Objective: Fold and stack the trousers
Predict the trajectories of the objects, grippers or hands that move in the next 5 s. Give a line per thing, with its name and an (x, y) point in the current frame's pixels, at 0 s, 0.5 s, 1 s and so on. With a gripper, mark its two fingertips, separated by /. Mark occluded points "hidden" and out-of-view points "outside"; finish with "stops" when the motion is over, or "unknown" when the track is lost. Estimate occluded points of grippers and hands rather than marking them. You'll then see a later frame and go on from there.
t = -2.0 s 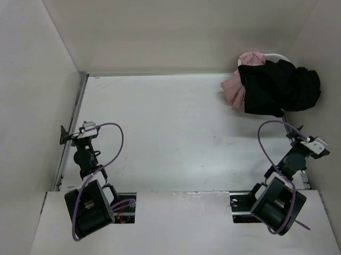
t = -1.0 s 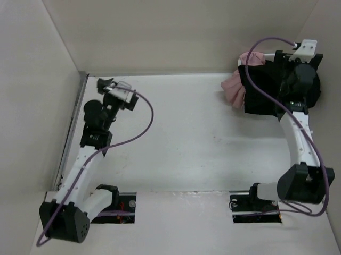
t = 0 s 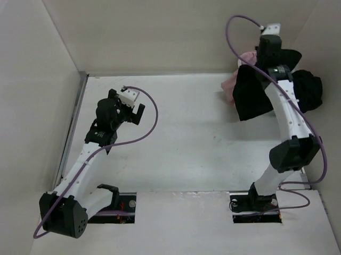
black trousers: (276, 87) (134, 79) (96, 109) (97, 108) (107, 113) (147, 119) (147, 120) (146, 116) (159, 133) (159, 136) (159, 136)
robot's left gripper: (122, 99)/(141, 109) (78, 93)/(102, 94) (81, 100)/(103, 106) (115, 115)/(120, 120) (140, 87)/(141, 88) (126, 84)/(138, 90) (80, 129)/(93, 134) (83, 124)/(84, 125) (69, 125)/(76, 128) (67, 146)/(78, 153) (72, 147)/(76, 150)
robot's right gripper: (270, 60)/(270, 60) (160, 44)/(174, 39) (156, 100)/(174, 93) (168, 112)/(184, 111) (192, 108)/(208, 110) (202, 117)/(217, 122) (203, 138)/(216, 145) (219, 104)/(219, 104) (224, 133)/(240, 142) (217, 136)/(232, 144) (214, 157)/(228, 170)

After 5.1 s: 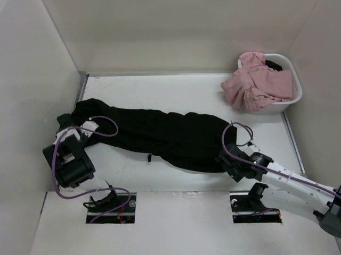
black trousers: (159, 136) (159, 135) (159, 132) (160, 128) (162, 127) (162, 130) (161, 122) (152, 96) (163, 129) (163, 130) (171, 134)
robot's left gripper: (74, 147)/(76, 149) (77, 133)/(78, 135) (74, 71)/(77, 74) (93, 87)/(100, 96) (78, 108)/(88, 110) (82, 133)/(89, 134) (73, 98)/(74, 98) (59, 106)/(62, 107) (61, 141)/(70, 143) (74, 146)/(77, 147) (77, 127)/(85, 133)
robot's right gripper: (217, 159)/(229, 172) (224, 158)/(232, 169) (234, 147)/(234, 147) (239, 139)/(239, 139) (254, 129)/(254, 129) (252, 130)/(252, 130) (237, 105)/(237, 105) (244, 111)/(244, 111) (241, 134)/(241, 134) (245, 137)/(245, 137) (260, 137)/(272, 154)

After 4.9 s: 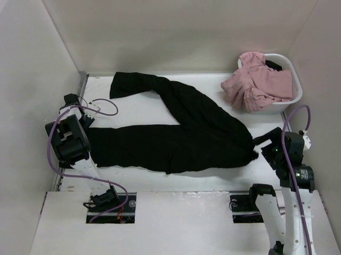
black trousers: (170, 134) (173, 137) (173, 137) (169, 138) (165, 139) (164, 138) (164, 138) (161, 140) (158, 146) (157, 146) (153, 137)
robot's left gripper: (76, 131)/(82, 134) (91, 82)/(100, 90) (111, 89)/(114, 93) (85, 115)/(90, 122) (70, 86)/(82, 93) (83, 102)/(94, 105) (88, 107)/(89, 107) (69, 90)/(70, 91) (69, 152)/(70, 152) (73, 153)/(74, 153) (58, 134)/(59, 134)
robot's right gripper: (256, 138)/(267, 154) (243, 128)/(257, 142) (240, 126)/(252, 139) (243, 127)/(254, 141) (235, 122)/(247, 134) (238, 126)/(244, 131) (241, 126)/(241, 126) (252, 113)/(252, 113) (252, 132)/(264, 146) (246, 118)/(252, 134) (239, 126)/(239, 126)

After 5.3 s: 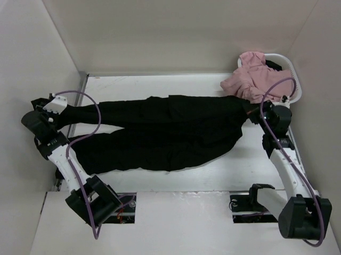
black trousers: (151, 133) (155, 142) (156, 144) (156, 144) (154, 143) (153, 144) (152, 145) (151, 144) (155, 140) (157, 139) (157, 138)
robot's left gripper: (37, 112)/(39, 112) (57, 154)/(63, 158) (54, 144)/(66, 150) (62, 159)/(65, 160) (53, 149)/(54, 150) (43, 137)/(45, 138) (47, 165)/(55, 171) (53, 161)/(62, 169) (55, 149)/(56, 149) (76, 138)/(84, 146) (86, 143)/(91, 150)
robot's right gripper: (243, 104)/(243, 104) (247, 133)/(250, 143) (230, 109)/(237, 124) (226, 112)/(232, 127) (232, 123)/(232, 123) (235, 124)/(235, 124) (240, 127)/(246, 142) (235, 133)/(236, 136) (242, 112)/(242, 112) (241, 113)/(242, 114) (245, 113)/(245, 113)

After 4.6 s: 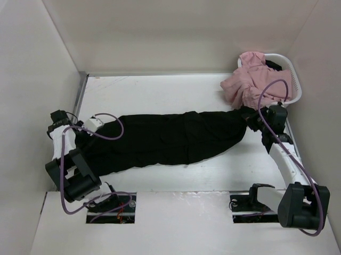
black trousers: (157, 139) (158, 138) (162, 128) (157, 132) (155, 134) (155, 135) (157, 135) (158, 138) (159, 140) (157, 143) (156, 145)
robot's left gripper: (79, 141)/(88, 149) (87, 146)/(89, 148) (66, 98)/(68, 100) (77, 142)/(83, 150) (69, 124)/(78, 131) (77, 136)/(78, 136) (56, 132)/(57, 133) (62, 155)/(70, 162) (73, 133)/(80, 140) (78, 130)/(87, 136) (93, 128)/(100, 135)
robot's right gripper: (242, 114)/(242, 114) (245, 112)/(245, 113) (255, 104)/(255, 104) (247, 123)/(247, 123) (247, 122)/(247, 122) (248, 122)/(249, 122) (257, 122)/(257, 122) (246, 127)/(252, 142) (242, 126)/(244, 133) (260, 135)/(260, 135) (209, 136)/(209, 136)

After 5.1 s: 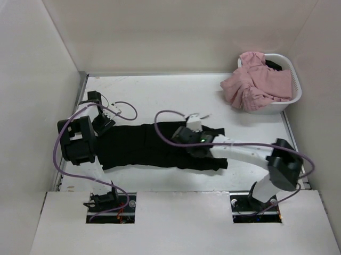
black trousers: (153, 146) (150, 149) (151, 150) (165, 141) (179, 132) (157, 134) (151, 133) (151, 135) stops
robot's left gripper: (93, 128)/(100, 136) (90, 130)/(98, 136) (86, 131)/(94, 137) (85, 132)/(94, 138) (93, 123)/(101, 129) (105, 126)/(112, 131) (105, 123)/(113, 127) (116, 98)/(126, 106) (125, 118)/(133, 126) (54, 96)/(72, 95) (58, 107)/(75, 104)
robot's right gripper: (195, 143)/(195, 143) (162, 154)/(179, 144) (205, 148)/(220, 154) (204, 156)/(204, 156) (216, 118)/(217, 118) (158, 128)/(159, 128) (124, 123)/(140, 117) (179, 121)/(183, 122) (191, 122)/(207, 126) (238, 117)/(256, 125) (248, 118)/(266, 126)

